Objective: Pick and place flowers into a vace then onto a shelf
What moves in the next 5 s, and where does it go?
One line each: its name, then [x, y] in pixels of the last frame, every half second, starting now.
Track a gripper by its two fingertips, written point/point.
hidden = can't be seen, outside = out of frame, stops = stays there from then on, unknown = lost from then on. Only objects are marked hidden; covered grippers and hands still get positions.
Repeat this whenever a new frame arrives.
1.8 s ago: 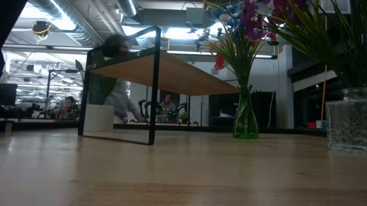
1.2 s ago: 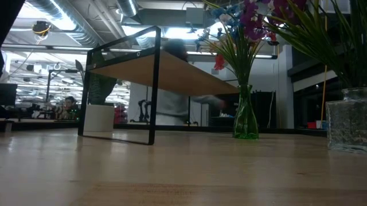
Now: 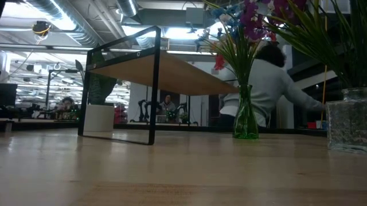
clear glass vase with purple flowers: [346, 77] [346, 77] [346, 77] [346, 77] [347, 77] [350, 76] [353, 75] [357, 73] [364, 66] stops
robot's right gripper: outside outside outside outside [360, 9]/[360, 9] [355, 35]/[355, 35] [357, 53]/[357, 53] [365, 54]/[360, 57] outside outside outside

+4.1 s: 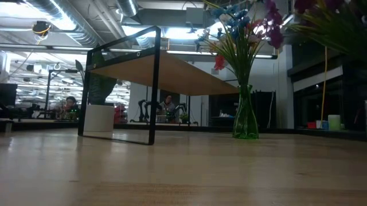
robot's right gripper: outside outside outside/[363, 76] [347, 70]/[337, 74] [329, 78]/[324, 81] [313, 63]/[307, 69] [293, 66]/[290, 71] [274, 59]/[272, 66] [275, 70]/[270, 74] [272, 72]/[268, 75] [272, 72]/[268, 75]

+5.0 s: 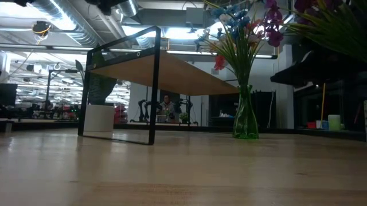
green glass vase with mixed flowers: [244, 77] [244, 77] [244, 77] [244, 77] [243, 77] [243, 78] [244, 76] [246, 73] [249, 57] [252, 37] [255, 17]
robot's left gripper: outside [140, 6]/[140, 6] stops
robot's right gripper: [272, 72]/[268, 75] [265, 78]/[263, 82] [258, 84]/[257, 89] [243, 88]/[245, 91] [237, 89]/[239, 92] [234, 91]/[237, 93] [234, 92]/[236, 92] [236, 85]/[238, 85] [249, 75]/[250, 75] [256, 50]/[258, 50] [250, 13]/[251, 16]

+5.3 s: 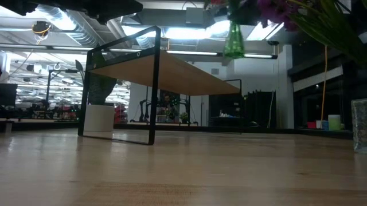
green glass vase with mixed flowers: [234, 16] [210, 24] [206, 31] [205, 35] [204, 37] stops
robot's right gripper: [229, 16]/[231, 19] [203, 27]/[205, 30] [197, 38]/[200, 40] [199, 45]/[202, 47] [195, 48]/[198, 51] [194, 48]/[200, 52] [204, 40]/[209, 45] [232, 36]/[235, 40] [265, 49]/[265, 52] [280, 60]/[283, 63] [278, 45]/[281, 51]

